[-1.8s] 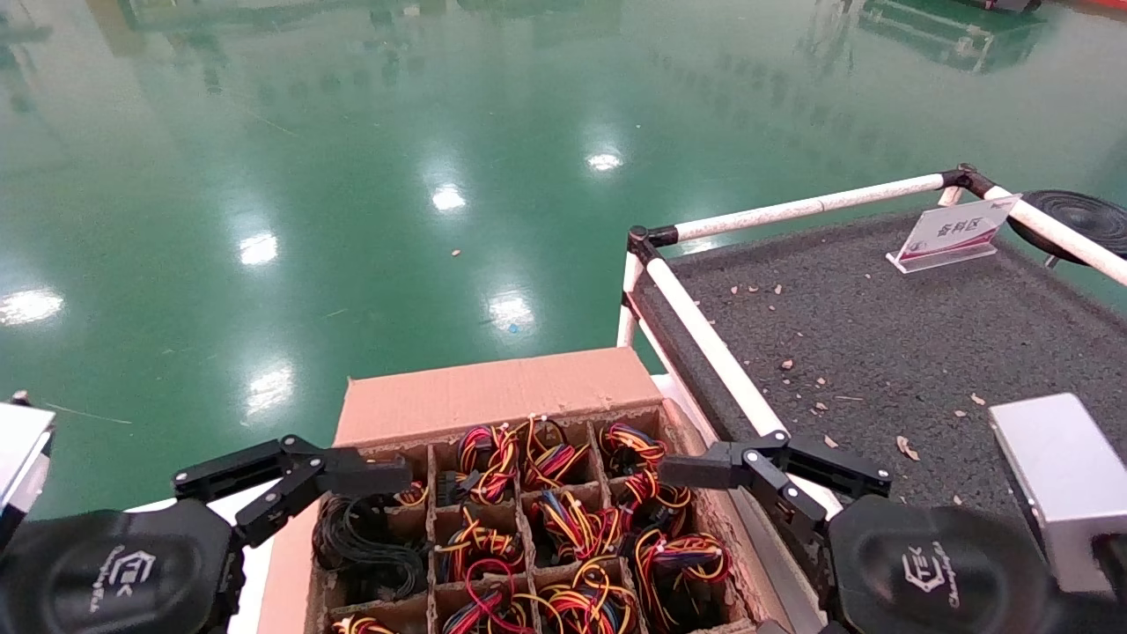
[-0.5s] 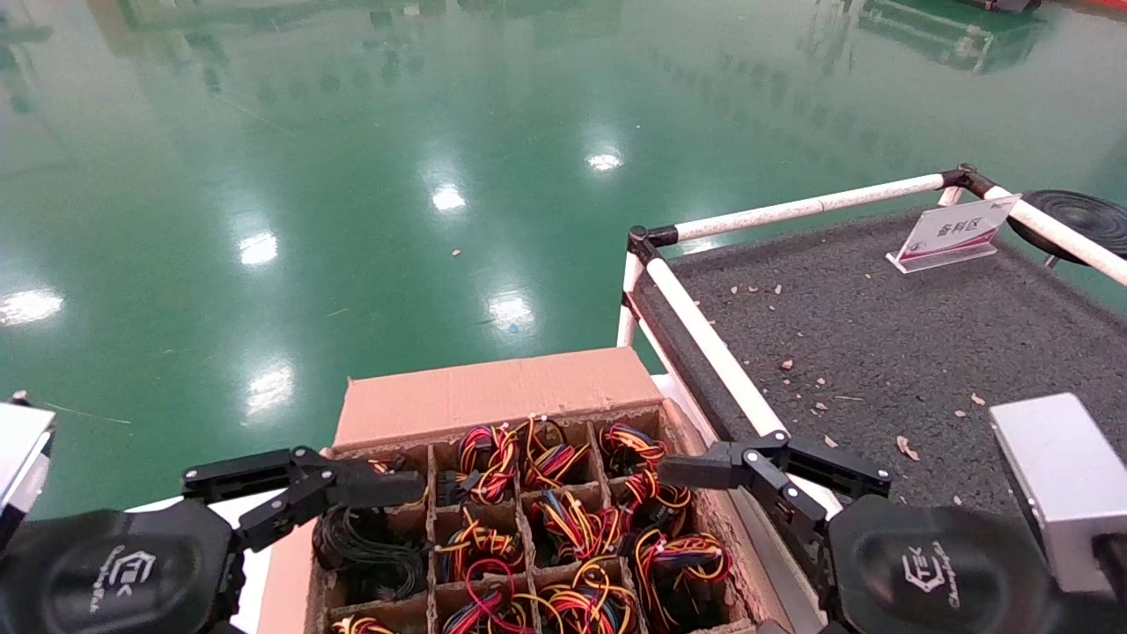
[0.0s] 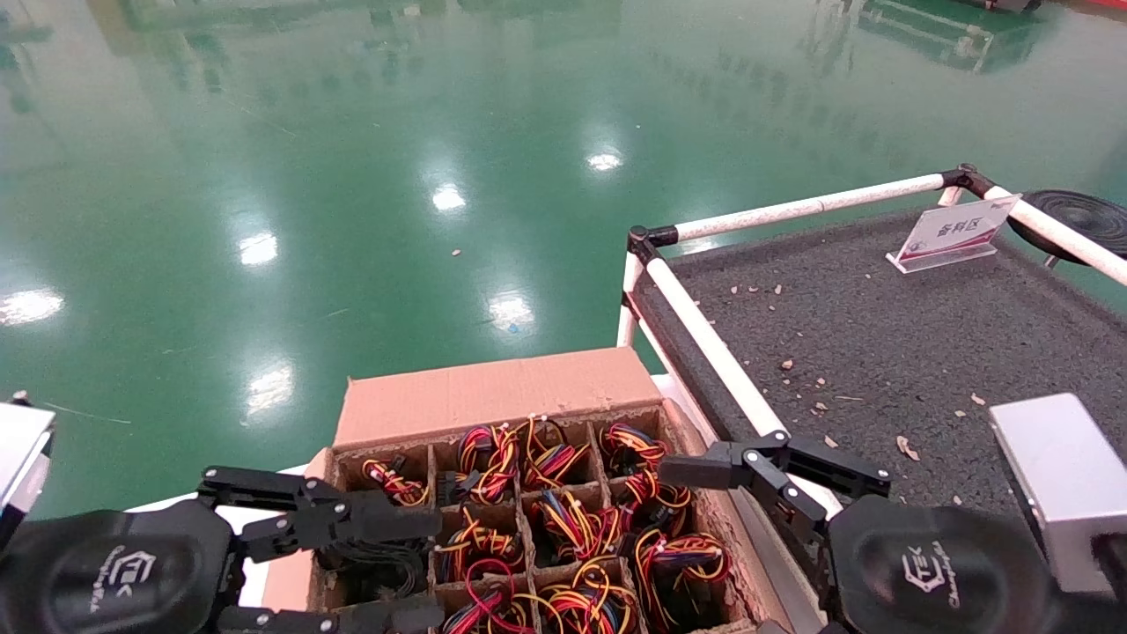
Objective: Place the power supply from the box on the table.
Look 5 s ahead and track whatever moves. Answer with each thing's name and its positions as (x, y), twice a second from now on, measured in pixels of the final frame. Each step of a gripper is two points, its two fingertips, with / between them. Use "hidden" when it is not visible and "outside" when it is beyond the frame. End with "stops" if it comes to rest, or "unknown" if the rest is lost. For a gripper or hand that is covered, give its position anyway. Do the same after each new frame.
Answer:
gray power supply with colored cables: (683, 595) (683, 595) (683, 595) (683, 595) (683, 595) (683, 595) (683, 595) (681, 545) (676, 461) (695, 391) (730, 328)
left gripper: (440, 521)/(442, 611) (444, 551)/(444, 574) (444, 545)/(444, 580) (437, 520)/(437, 611) (423, 490)/(422, 632) (412, 477)/(411, 632) stops
right gripper: (660, 468)/(655, 632) (660, 468)/(655, 632) (682, 472)/(664, 628) (710, 503)/(691, 630) (714, 526)/(698, 632) (690, 525)/(676, 612) (670, 538)/(659, 579) (677, 461)/(667, 478) (699, 315)/(687, 329) (731, 228)/(719, 240) (770, 181)/(757, 190)

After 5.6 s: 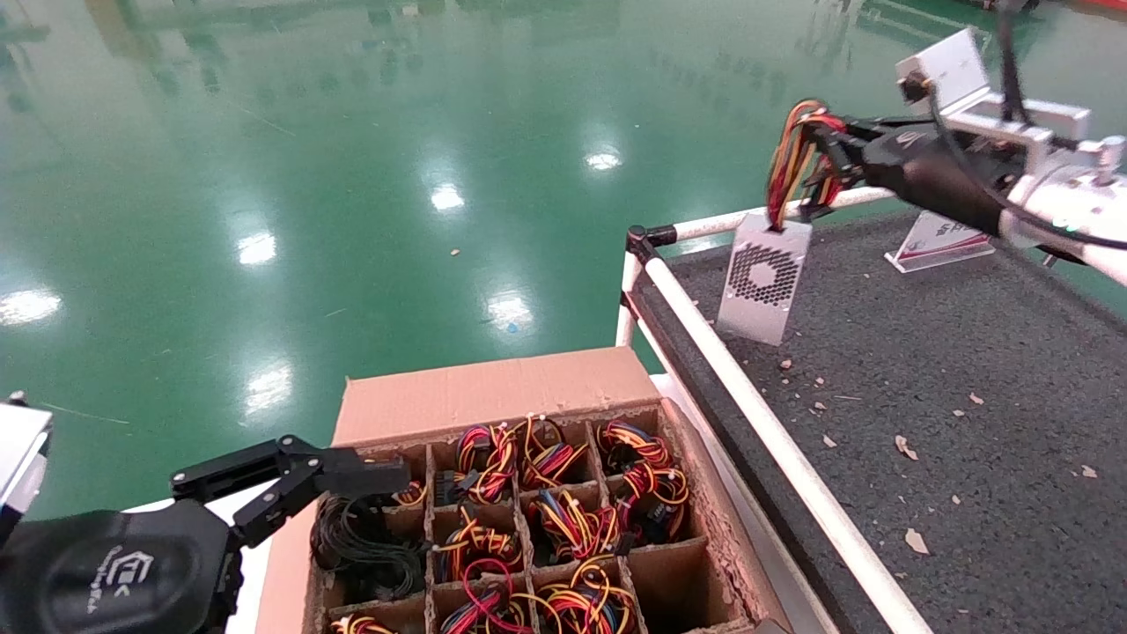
gray power supply with colored cables: (771, 254) (738, 269) (733, 248) (724, 259) (727, 268) (733, 268) stops
right gripper: (817, 123)/(803, 130) (775, 151)/(761, 157) (766, 129)/(752, 134) (752, 143)/(738, 148) (748, 160)/(734, 166) (775, 151)/(734, 174) (785, 135)/(725, 172) (784, 127)/(711, 172) (771, 134)/(698, 178) (751, 160)/(683, 208) (719, 236)/(664, 319)

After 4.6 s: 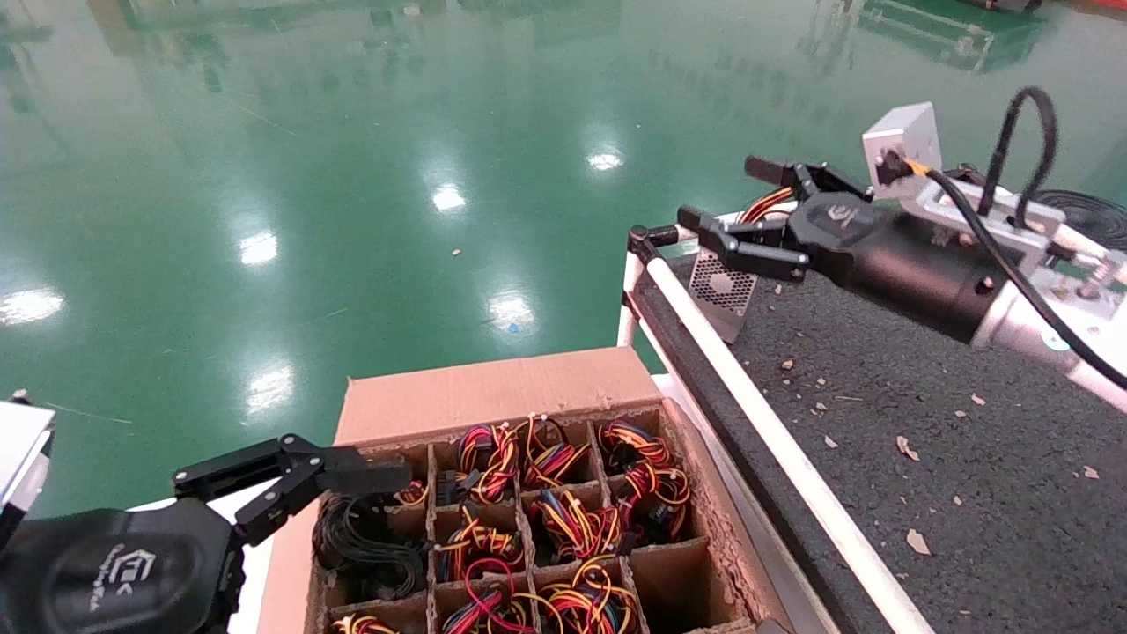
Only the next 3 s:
right gripper: (747, 166)/(680, 215) (713, 254)/(660, 344) (685, 359)/(653, 482) (660, 475)/(655, 625) (660, 471)/(655, 632) stops

